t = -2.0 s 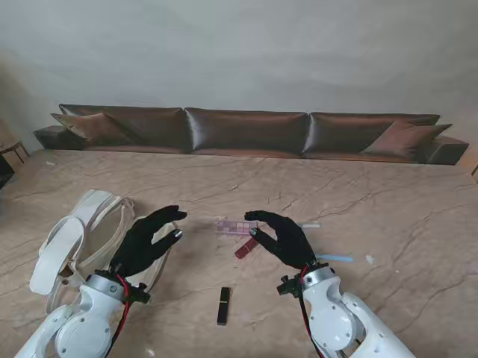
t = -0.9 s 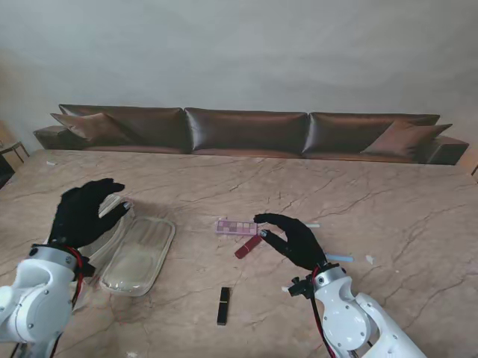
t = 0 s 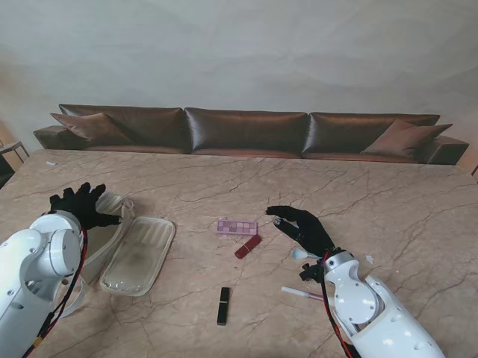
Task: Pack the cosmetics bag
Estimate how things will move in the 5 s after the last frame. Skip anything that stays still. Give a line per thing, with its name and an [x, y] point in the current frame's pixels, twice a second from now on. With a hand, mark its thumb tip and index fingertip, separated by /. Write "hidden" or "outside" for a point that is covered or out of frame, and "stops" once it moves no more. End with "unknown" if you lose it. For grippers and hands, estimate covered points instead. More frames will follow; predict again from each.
white cosmetics bag with clear flap: [102, 249] [100, 248] [101, 248] [111, 250] [122, 252] [135, 253] [147, 253] [153, 252] [157, 252] stops
left hand: [121, 220]/[104, 186] [108, 216]/[91, 183] [99, 221]/[92, 186] [110, 218]/[105, 189] [121, 216]/[118, 191] [135, 215]/[132, 192] [145, 214]/[143, 192] [149, 214]/[146, 192] [151, 214]/[148, 192] stops
right hand: [275, 222]/[267, 211] [276, 218]/[267, 209] [272, 216]/[264, 207] [258, 215]/[251, 205] [244, 214]/[238, 203] [232, 216]/[228, 203] [230, 223]/[226, 206] [231, 231]/[228, 209] [232, 236]/[229, 212] stops

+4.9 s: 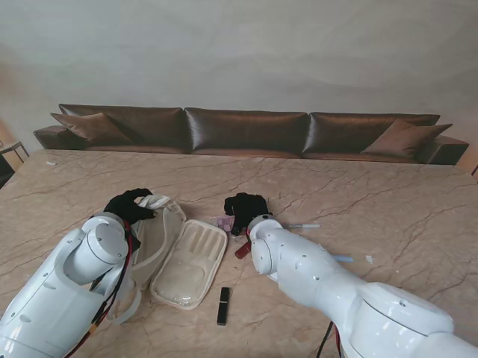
purple eyeshadow palette: [237, 224] [238, 222] [239, 222] [238, 207] [207, 206] [177, 213] [162, 223] [161, 232] hidden hidden hidden
left hand: [155, 215]/[152, 193] [155, 215]/[152, 193] [156, 214]/[153, 193] [160, 214]/[158, 194] [165, 214]/[163, 193] [167, 213]/[167, 193] stops
right hand: [234, 233]/[228, 213] [237, 231]/[229, 216] [237, 232]/[227, 216] [232, 215]/[226, 200] [205, 213]/[195, 199] [174, 222]/[163, 208] [161, 230]/[150, 218] [162, 237]/[149, 229] [180, 238]/[166, 231] [208, 235]/[194, 226] [233, 235]/[218, 224]

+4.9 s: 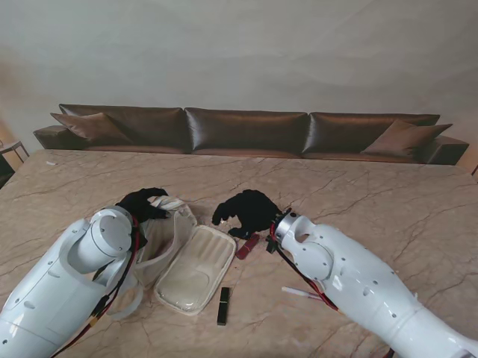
red lipstick: [248, 246] [248, 247] [249, 249] [250, 249] [240, 236] [204, 221] [167, 227] [161, 227] [162, 244] [162, 251] [162, 251]
right hand: [230, 232]/[215, 222] [246, 247]/[230, 233] [258, 257]/[243, 243] [258, 252]/[245, 243] [247, 239]/[235, 230] [211, 224]/[200, 213] [174, 229]/[162, 216] [170, 230]/[157, 218] [168, 235]/[152, 221] [190, 254]/[174, 241] [218, 281]/[198, 275]

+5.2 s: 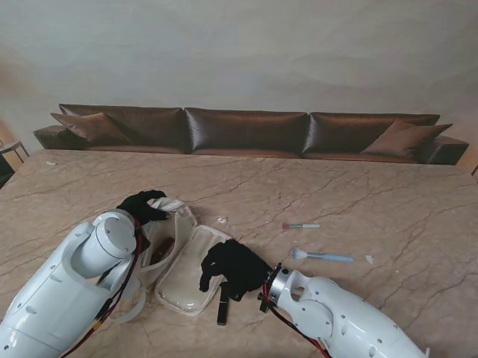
white cosmetics bag with clear flap: [167, 257] [168, 258] [168, 258] [169, 259] [169, 260] [171, 263] [173, 266] [174, 268] [175, 268] stops
red lipstick: [162, 251] [163, 252] [163, 253] [163, 253] [164, 255] [166, 258] [168, 260] [169, 262] [171, 262] stops
black lipstick: [223, 306] [225, 305] [230, 301] [236, 294] [216, 273] [184, 245] [169, 241] [168, 252] [170, 255] stops
left hand: [169, 216]/[166, 196] [170, 217]/[167, 197] [171, 218]/[168, 198] [171, 218]/[168, 198] [173, 219]/[169, 199] [174, 221]/[171, 200] [175, 223]/[172, 202] [176, 224]/[173, 203] [177, 225]/[174, 205] stops
right hand: [226, 291]/[203, 289] [233, 303]/[213, 301] [237, 304]/[220, 300] [240, 295]/[227, 289] [221, 274]/[209, 267] [190, 245]/[179, 237] [177, 240]/[163, 234] [180, 244]/[160, 238] [203, 236]/[193, 230] [221, 240]/[213, 237] [214, 238]/[203, 233]

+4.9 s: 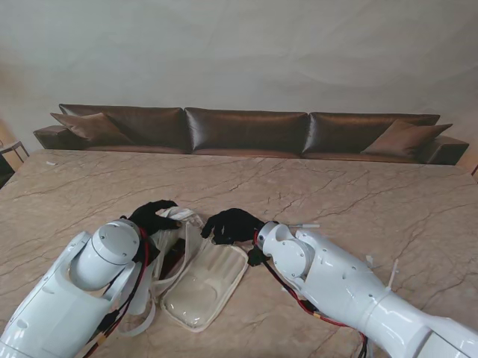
white cosmetics bag with clear flap: [178, 269] [178, 268] [178, 269] [179, 270] [180, 271] [180, 271] [178, 271] [178, 271] [180, 271] [186, 273] [190, 272]
black lipstick: [173, 255] [173, 255] [172, 256] [171, 257] [172, 260] [172, 262] [170, 262] [171, 263] [174, 265] hidden hidden
left hand: [181, 225]/[177, 205] [179, 225]/[174, 205] [180, 225]/[175, 206] [180, 226]/[175, 206] [181, 227]/[176, 208] [181, 228]/[177, 208] [184, 223]/[177, 207] [185, 219]/[179, 209] [187, 219]/[181, 212] [185, 219]/[180, 214] [185, 215]/[179, 215]
right hand: [215, 239]/[205, 235] [207, 228]/[196, 221] [202, 223]/[193, 218] [196, 225]/[188, 221] [199, 233]/[193, 229] [197, 240]/[192, 235] [197, 239]/[192, 233] [198, 237]/[193, 231] [198, 232]/[193, 227] [198, 227]/[194, 223] [198, 227]/[193, 225]

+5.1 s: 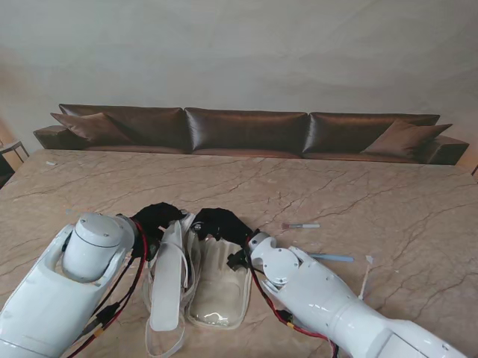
left hand: [184, 214]/[179, 216] [184, 211]/[187, 207] [187, 212]/[192, 208] [188, 213]/[193, 209] [194, 220]/[192, 214] [193, 228]/[190, 219] [193, 224]/[187, 215] [193, 223]/[186, 215] [191, 221]/[183, 213] [188, 217]/[179, 211] [185, 214]/[174, 208]
right hand: [198, 227]/[193, 225] [198, 229]/[193, 226] [200, 230]/[195, 228] [201, 231]/[197, 228] [201, 232]/[198, 228] [202, 233]/[200, 227] [198, 242]/[196, 232] [197, 257]/[193, 249] [204, 272]/[198, 263] [210, 276]/[203, 267] [210, 281]/[202, 272]

